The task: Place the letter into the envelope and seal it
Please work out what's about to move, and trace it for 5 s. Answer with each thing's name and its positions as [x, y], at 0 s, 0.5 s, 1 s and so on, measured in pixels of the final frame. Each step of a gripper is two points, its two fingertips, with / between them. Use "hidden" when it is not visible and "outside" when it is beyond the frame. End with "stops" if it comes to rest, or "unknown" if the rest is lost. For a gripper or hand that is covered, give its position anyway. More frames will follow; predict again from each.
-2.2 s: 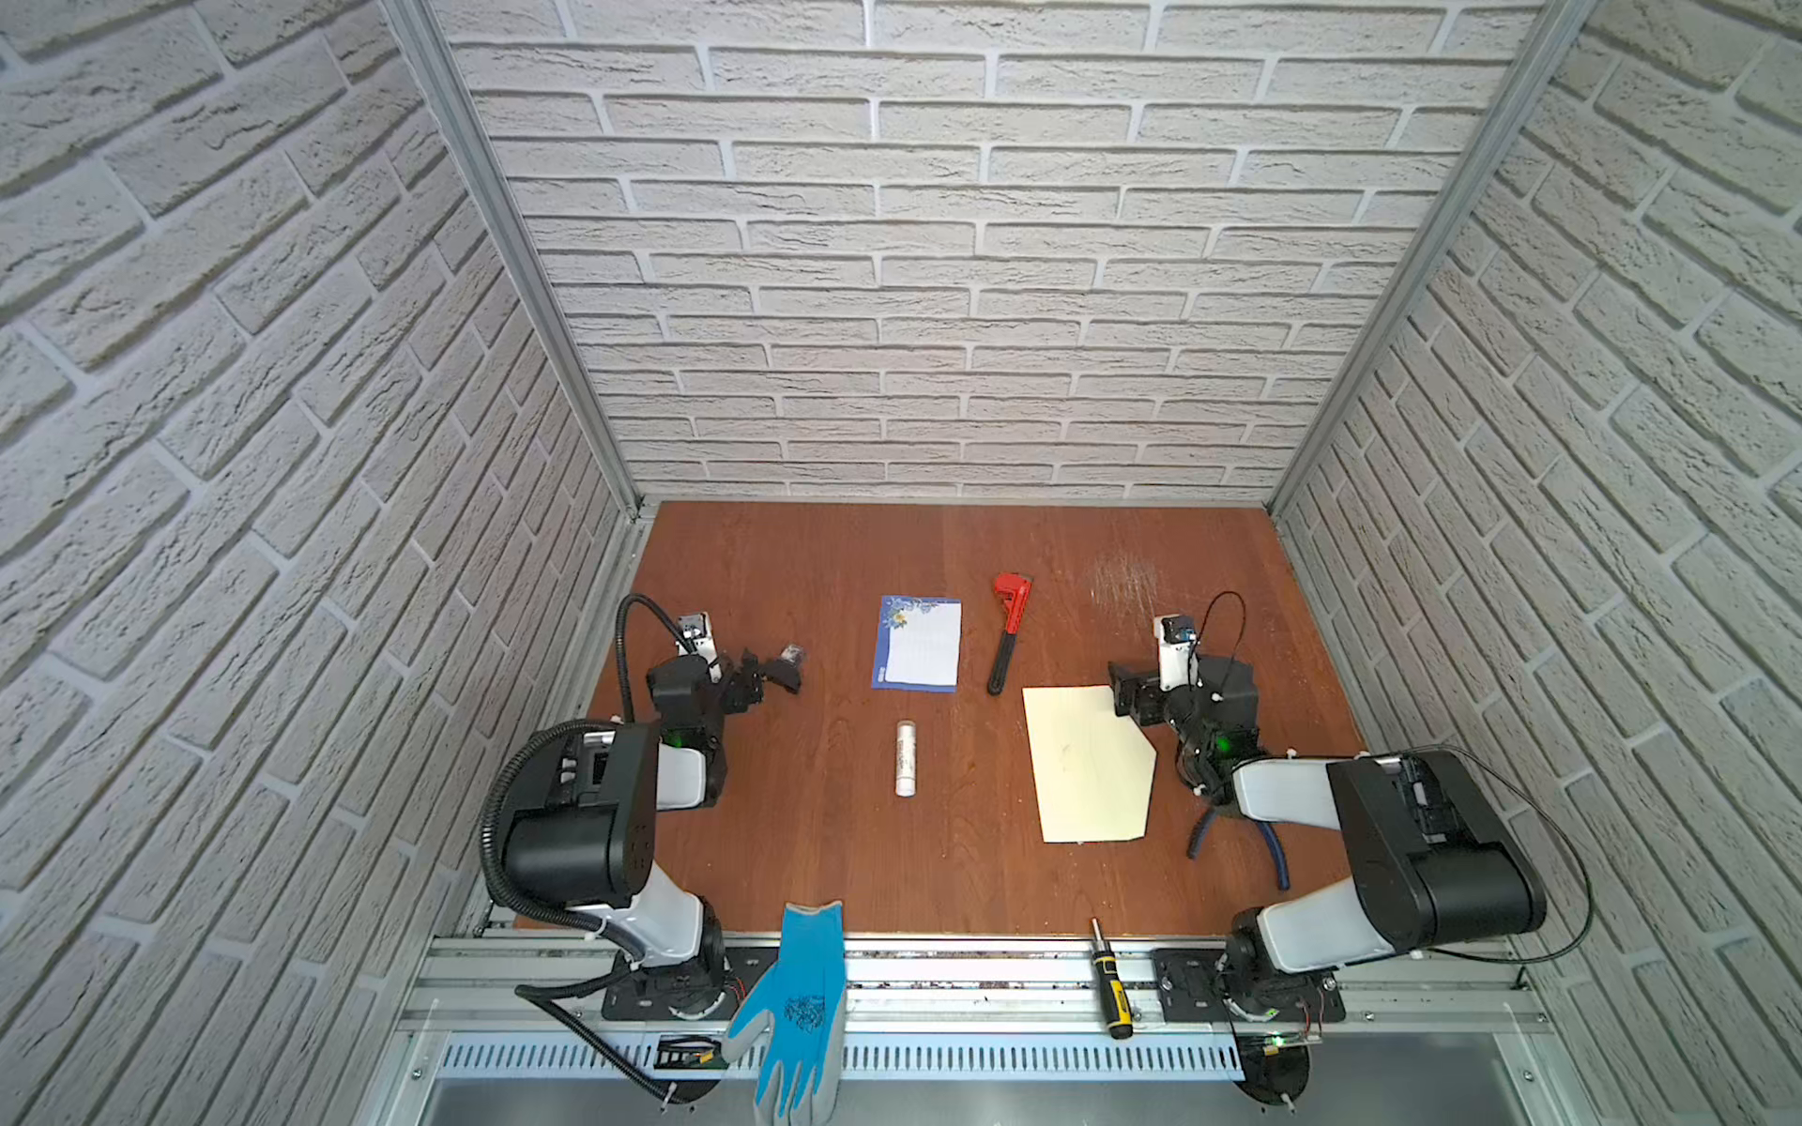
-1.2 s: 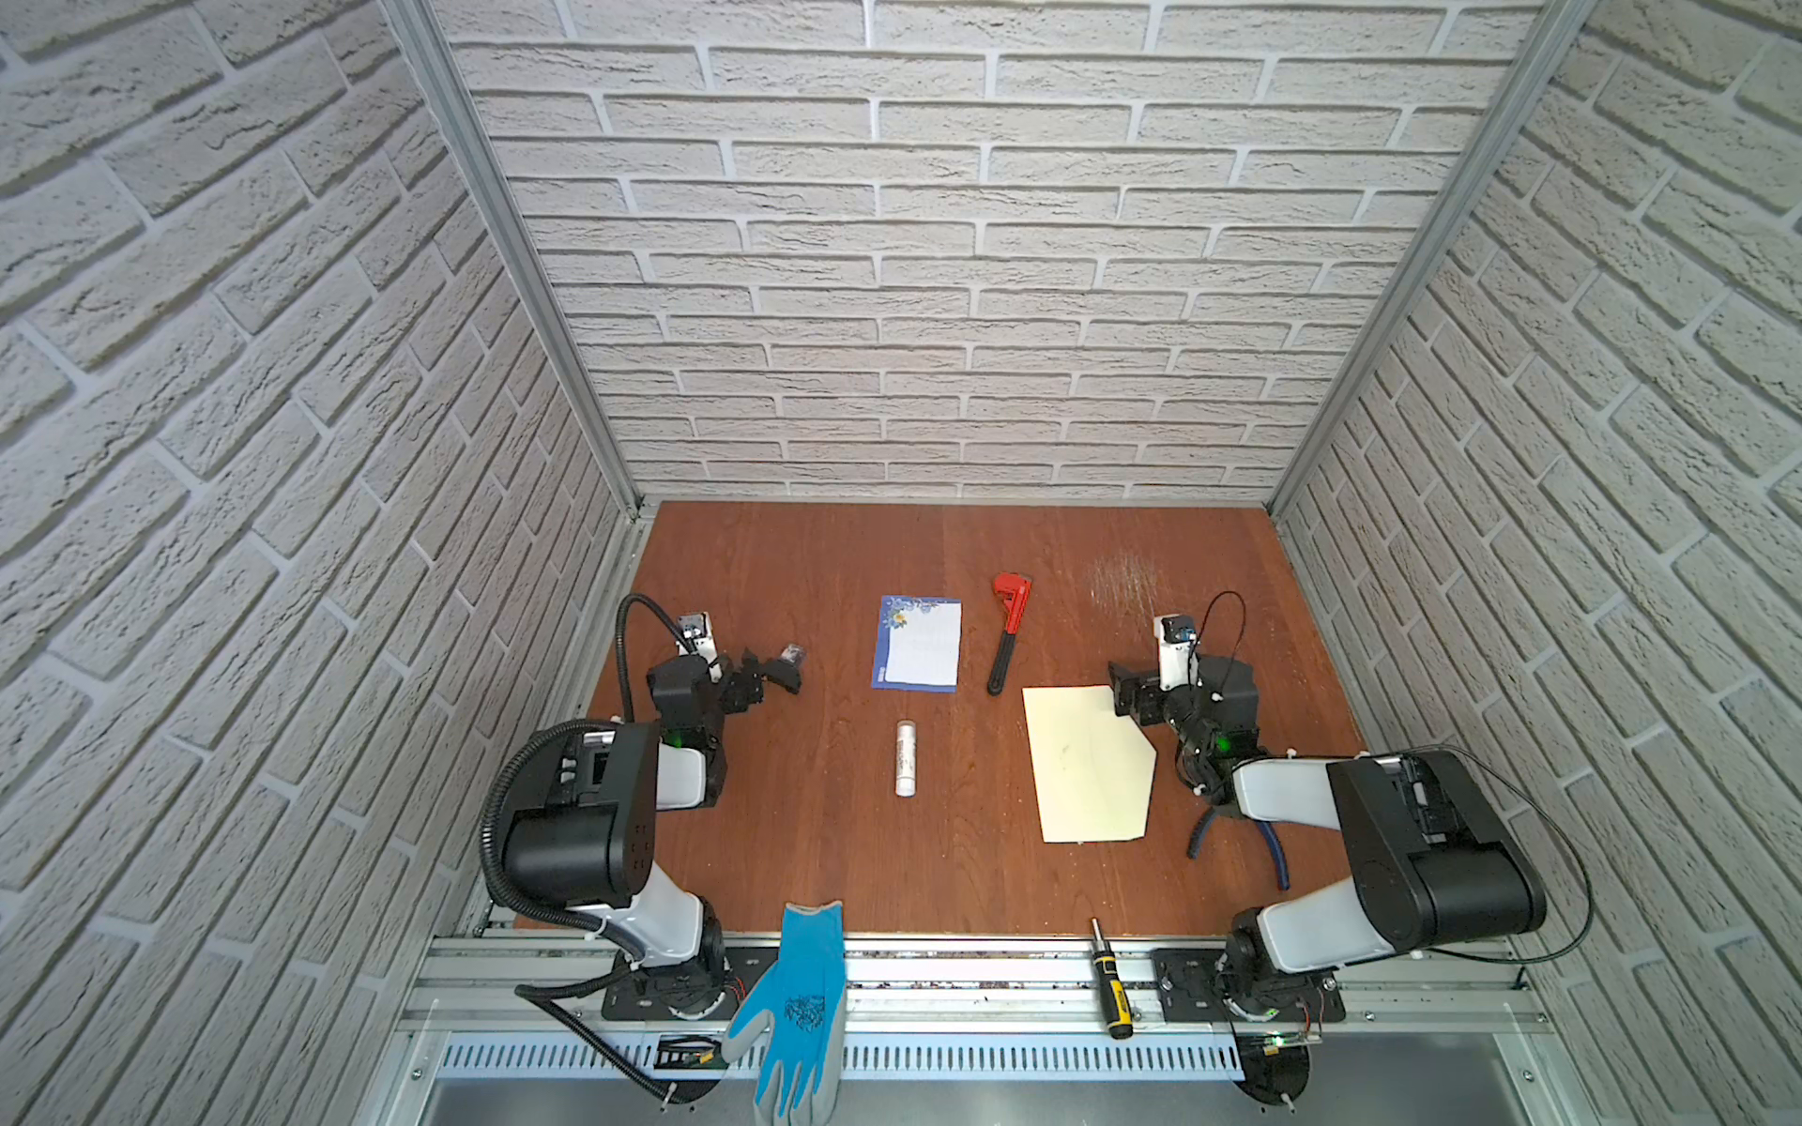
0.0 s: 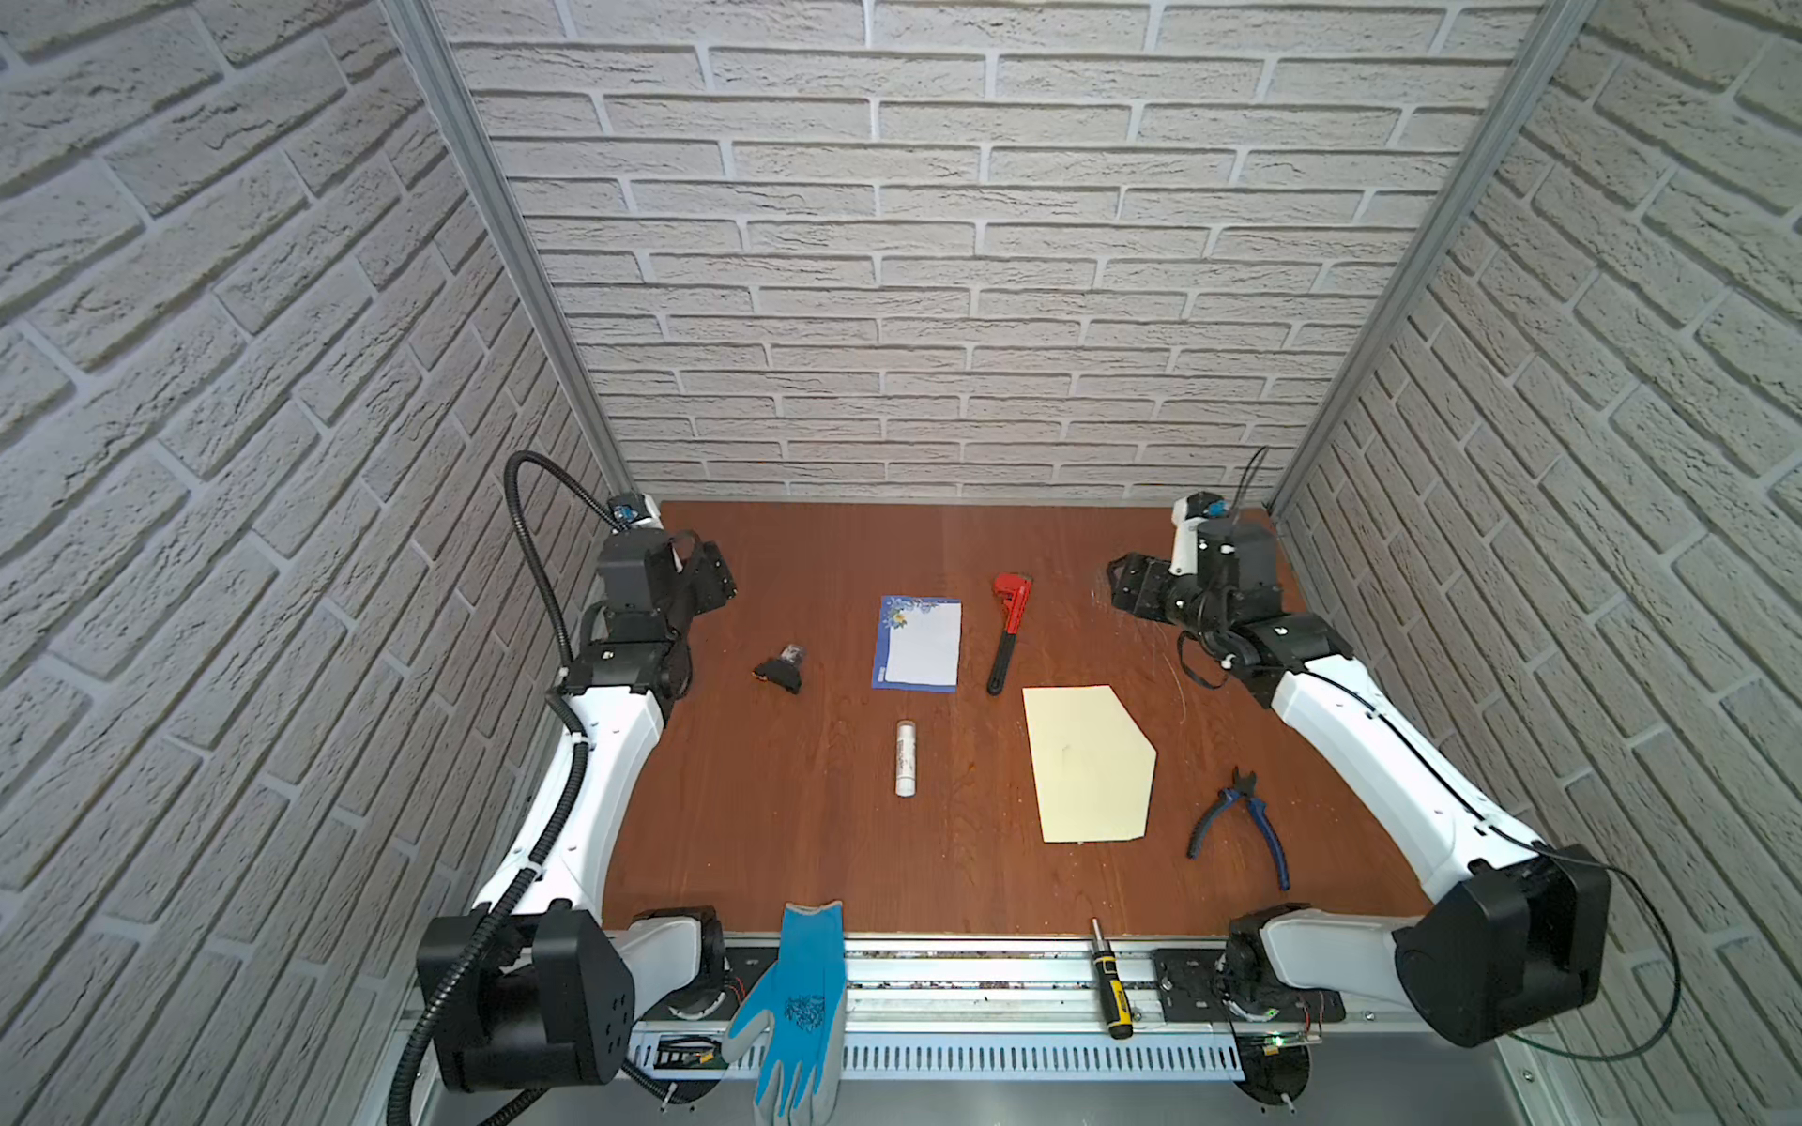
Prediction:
left gripper: [735, 588]/[718, 552] [859, 616]/[850, 583] [870, 647]/[872, 623] [876, 666]/[887, 643] [880, 670]/[895, 649] [883, 670]/[902, 652] [884, 670]/[907, 650] [885, 668]/[911, 643] [887, 664]/[913, 638] [888, 664]/[916, 646] [894, 665]/[916, 654]
right gripper: [1112, 600]/[1109, 566] [986, 608]/[997, 574] [944, 613]/[958, 586] [929, 614]/[943, 593] [929, 616]/[940, 598] [935, 624]/[943, 604] [936, 628]/[945, 609] [934, 635]/[941, 616] stops

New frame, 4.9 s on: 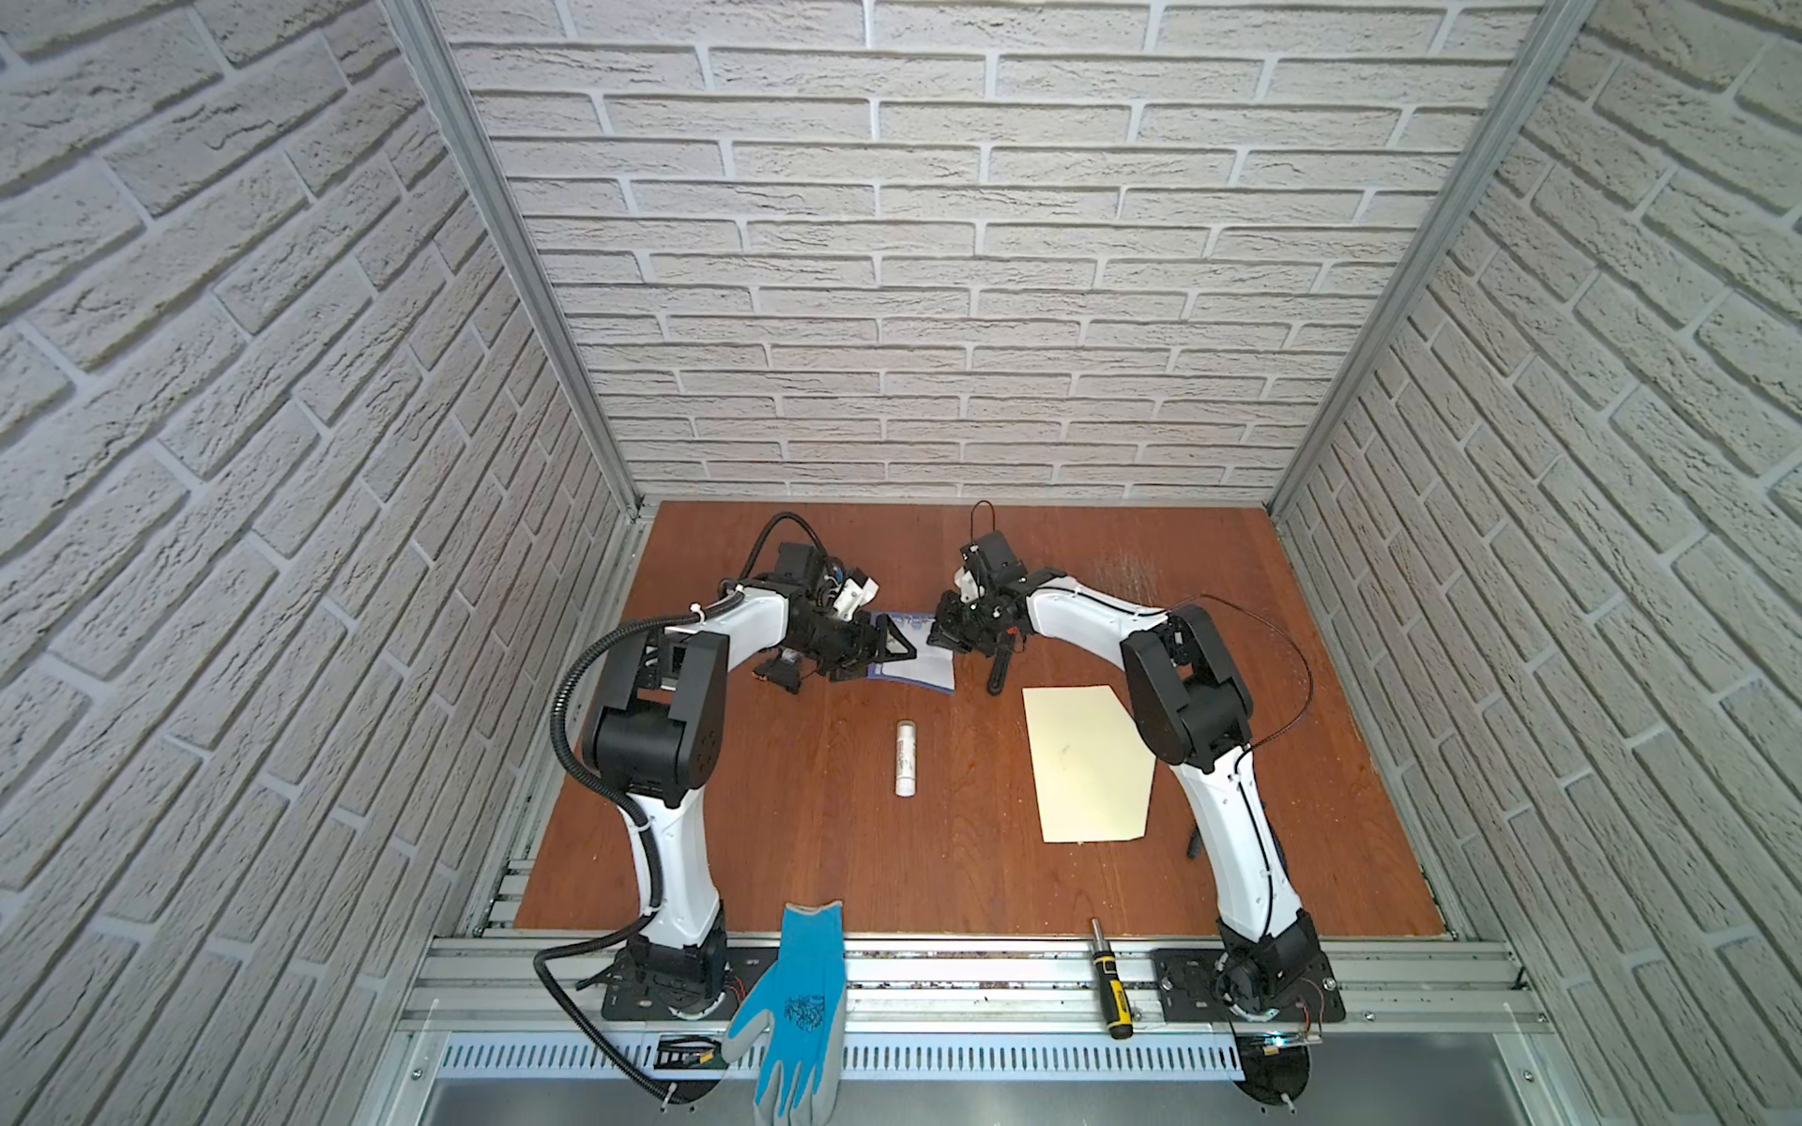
blue-bordered white letter: [912, 650] [912, 650] [915, 656] [898, 625] [888, 543] [893, 506] [907, 518] [920, 555] [919, 562] [940, 559] [974, 564]
left gripper: [893, 664]/[918, 653] [898, 667]/[907, 656] [893, 667]/[898, 659] [884, 616]/[887, 608] [876, 547]/[878, 538] [879, 513]/[877, 502] [897, 529]/[893, 519] [912, 562]/[907, 554] [914, 575]/[909, 567] [932, 594]/[927, 582] [932, 616]/[929, 601]
right gripper: [929, 642]/[935, 622] [929, 642]/[935, 622] [929, 645]/[938, 616] [952, 546]/[932, 521] [996, 533]/[975, 501] [1005, 532]/[984, 497] [984, 561]/[967, 529] [961, 586]/[950, 563] [952, 574]/[947, 557] [964, 573]/[965, 562] [987, 584]/[990, 575]

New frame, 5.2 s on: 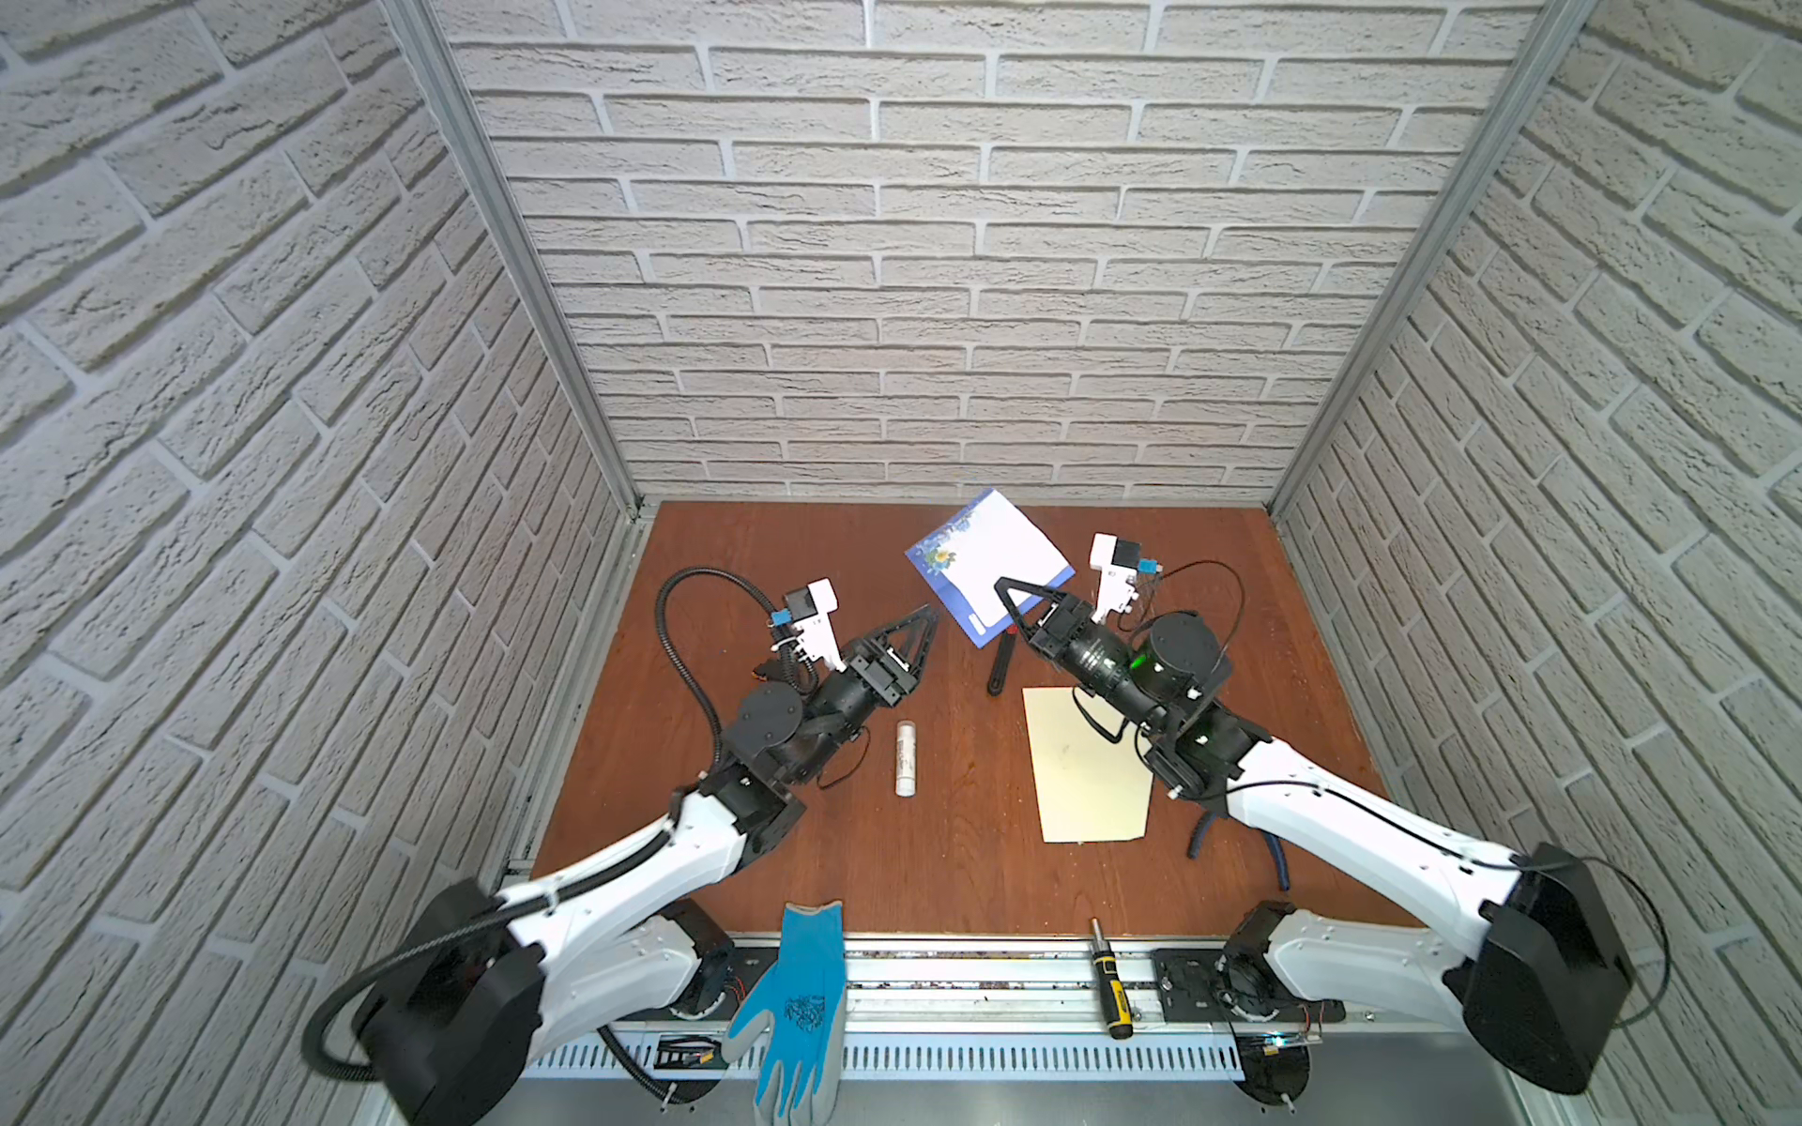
blue-bordered white letter: [988, 566] [1017, 634] [1038, 697] [1036, 731] [998, 721] [976, 723] stops
left gripper: [932, 625]/[929, 608] [910, 678]/[906, 660] [890, 733]/[892, 714] [882, 756]/[889, 736] [898, 745]/[900, 719] [906, 759]/[906, 725] [926, 759]/[918, 731] [952, 754]/[938, 735] [957, 754]/[948, 740] stops
right gripper: [997, 588]/[1000, 580] [1024, 650]/[1026, 639] [1046, 712]/[1046, 701] [1047, 747]/[1047, 736] [1017, 738]/[1018, 729] [996, 734]/[998, 725] [988, 735]/[991, 726] [980, 735]/[983, 726] [982, 735]/[985, 719] [985, 740]/[988, 715] [993, 745]/[996, 713]

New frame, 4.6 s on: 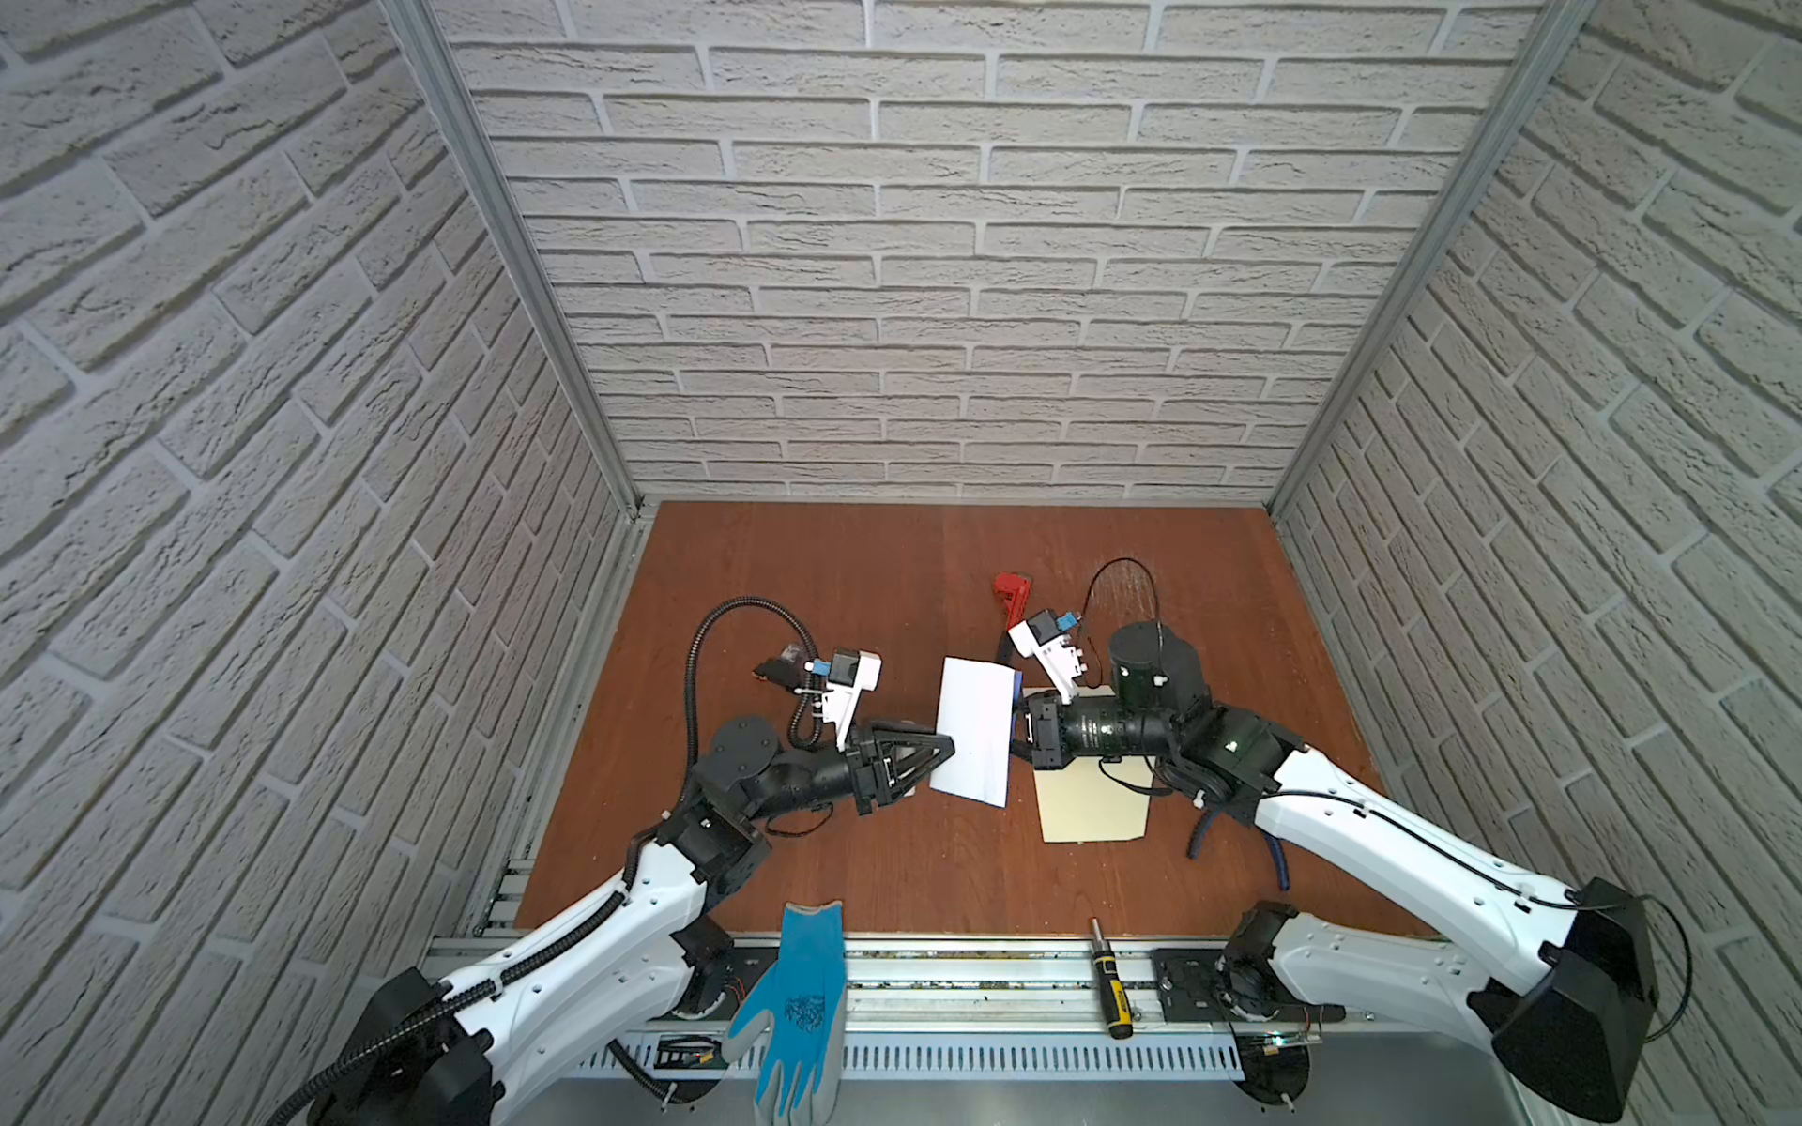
blue-bordered white letter: [974, 732] [980, 732] [976, 732] [955, 726] [960, 737] [976, 766] [990, 803] [994, 813] [996, 820] [993, 829] [992, 842]
left gripper: [955, 752]/[952, 740] [955, 749]/[952, 740] [949, 751]/[946, 740] [926, 749]/[924, 738] [929, 754]/[924, 745] [942, 781]/[939, 772] [946, 822]/[943, 814] [951, 830]/[948, 821] [955, 834]/[952, 826] [961, 845]/[958, 836] [975, 860]/[973, 852]
right gripper: [986, 740]/[988, 715] [994, 746]/[997, 712] [1002, 752]/[1004, 716] [1039, 729]/[1067, 707] [1108, 750]/[1131, 720] [1067, 781]/[1080, 736] [1014, 830]/[1026, 793] [1001, 837]/[1011, 802] [995, 833]/[1001, 807] [996, 827]/[999, 815] [993, 839]/[995, 827]

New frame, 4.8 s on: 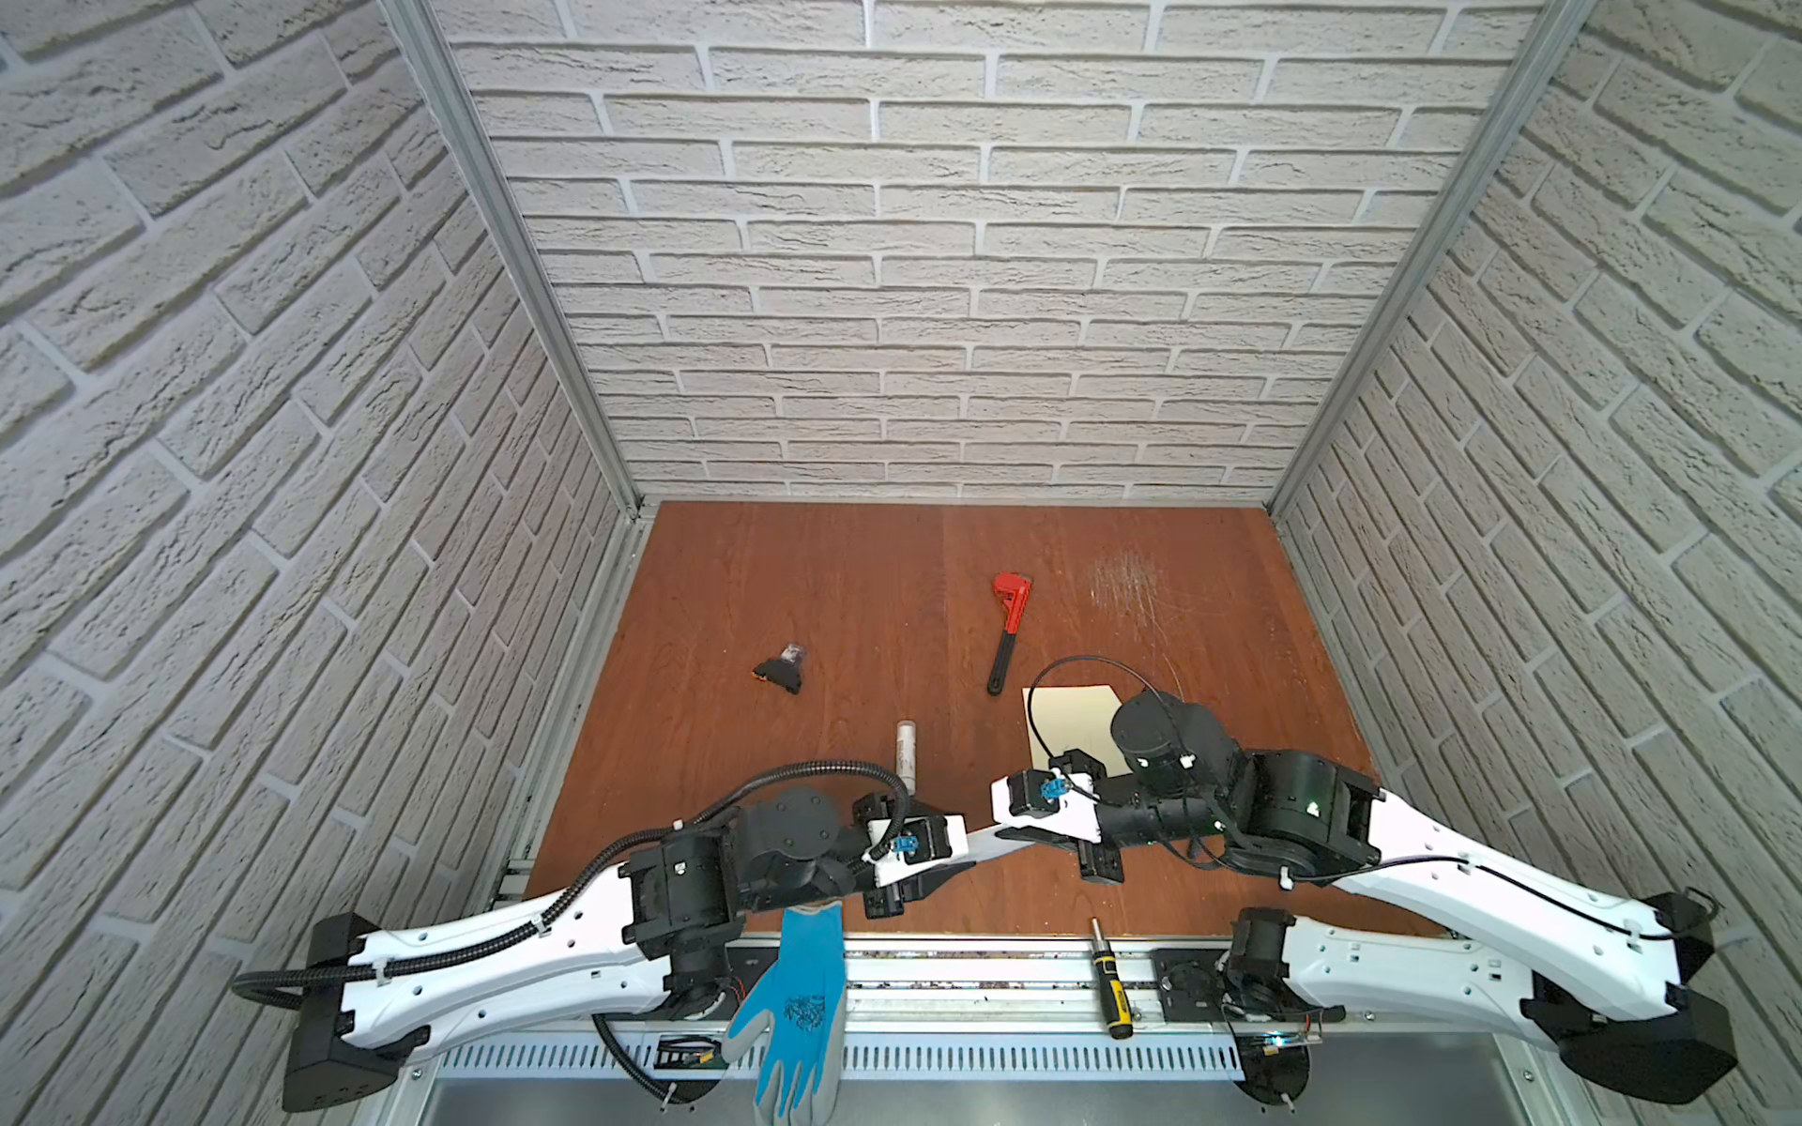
left gripper: [974, 861]/[971, 853] [978, 858]/[975, 849] [981, 856]/[977, 847] [982, 856]/[977, 847] [983, 860]/[977, 849] [976, 860]/[972, 848] [968, 857]/[965, 846] [957, 855]/[956, 842] [943, 853]/[943, 839] [928, 857]/[938, 836] [912, 861]/[932, 833]

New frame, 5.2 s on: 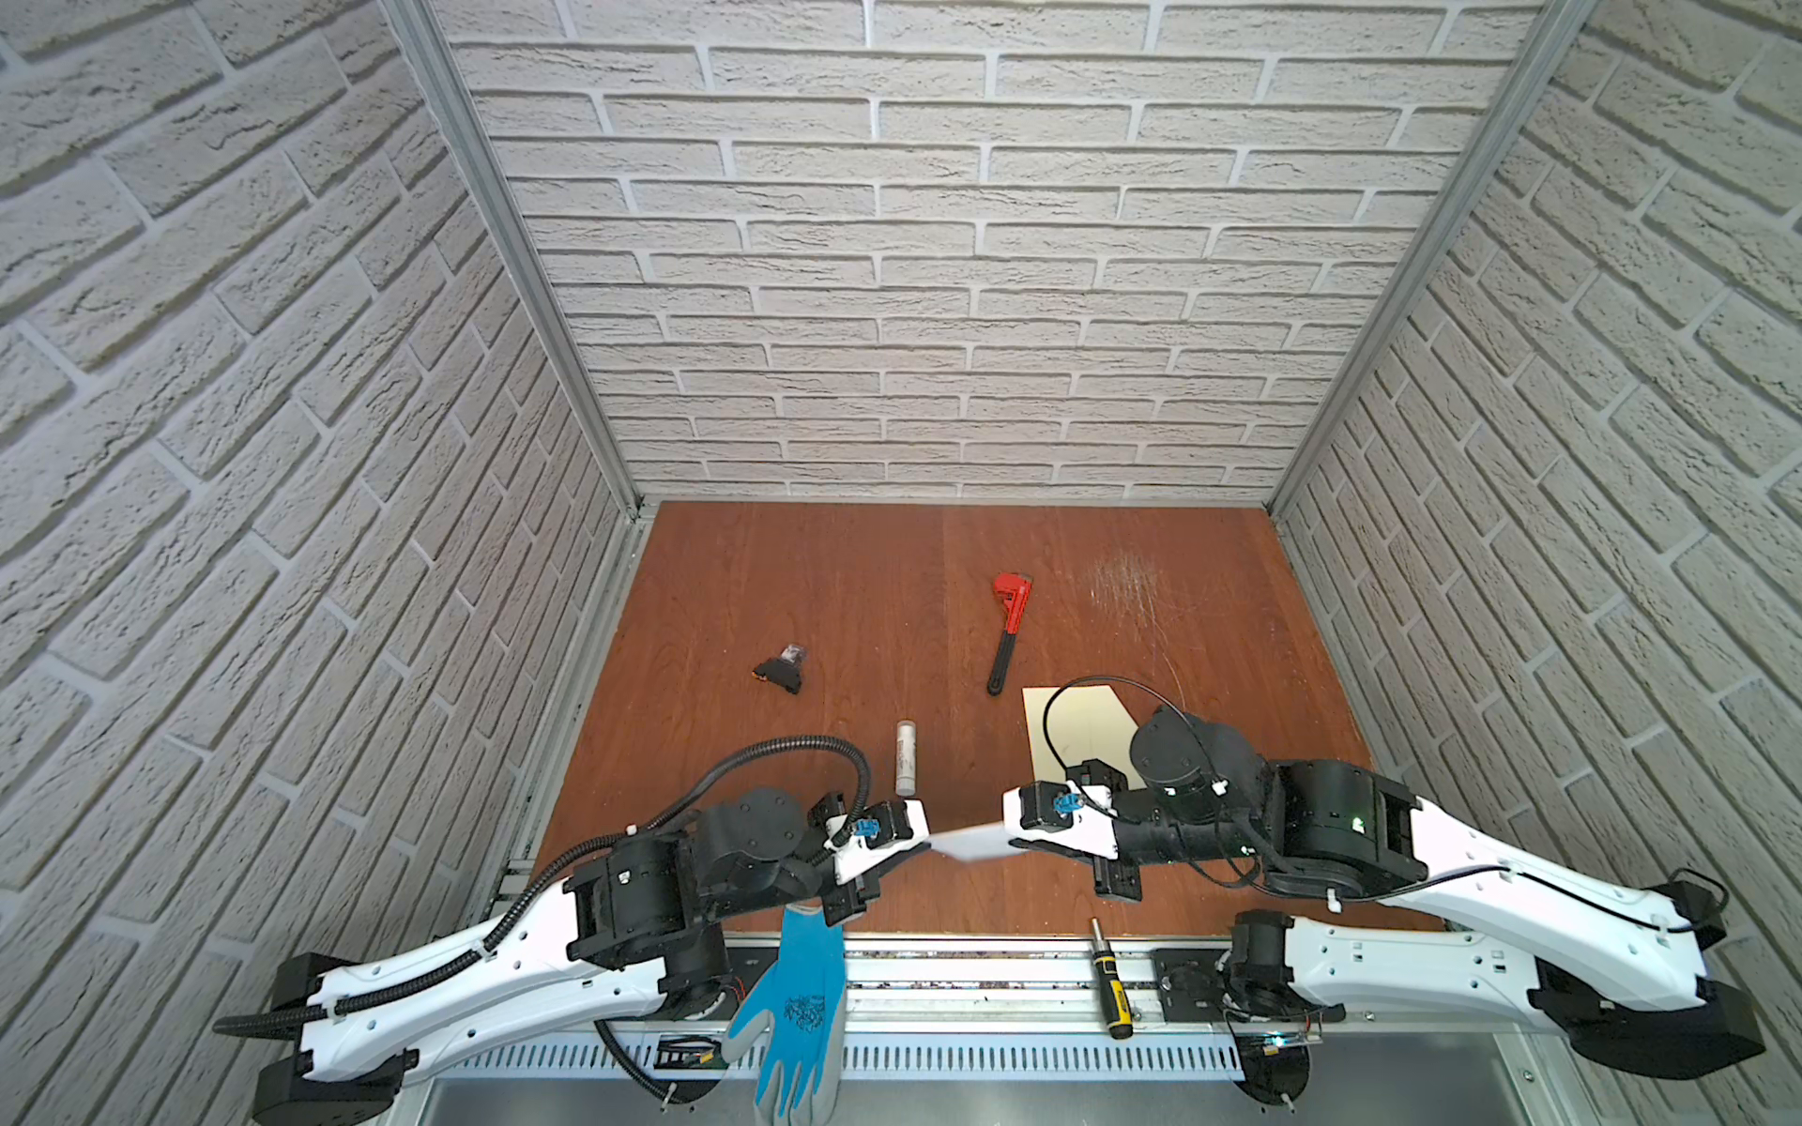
blue-bordered white letter: [977, 842] [974, 847] [974, 854] [978, 858] [977, 856] [974, 852] [967, 835] [957, 798] [947, 761] [939, 738] [960, 737]
left gripper: [912, 864]/[932, 833] [949, 867]/[952, 839] [976, 858]/[972, 837] [990, 854]/[990, 836] [990, 857]/[987, 838] [984, 863]/[970, 840] [971, 856]/[953, 832] [947, 828]/[935, 809] [924, 799]/[917, 786] [924, 780]/[918, 768] [958, 777]/[952, 766]
right gripper: [1005, 844]/[1008, 836] [1011, 847]/[1011, 839] [998, 852]/[998, 843] [994, 853]/[994, 844] [998, 852]/[998, 843] [1004, 851]/[1004, 840] [1014, 840]/[1021, 827] [1031, 814]/[1053, 797] [1047, 787]/[1085, 766] [1081, 749]/[1121, 750] [1108, 738]/[1147, 749]

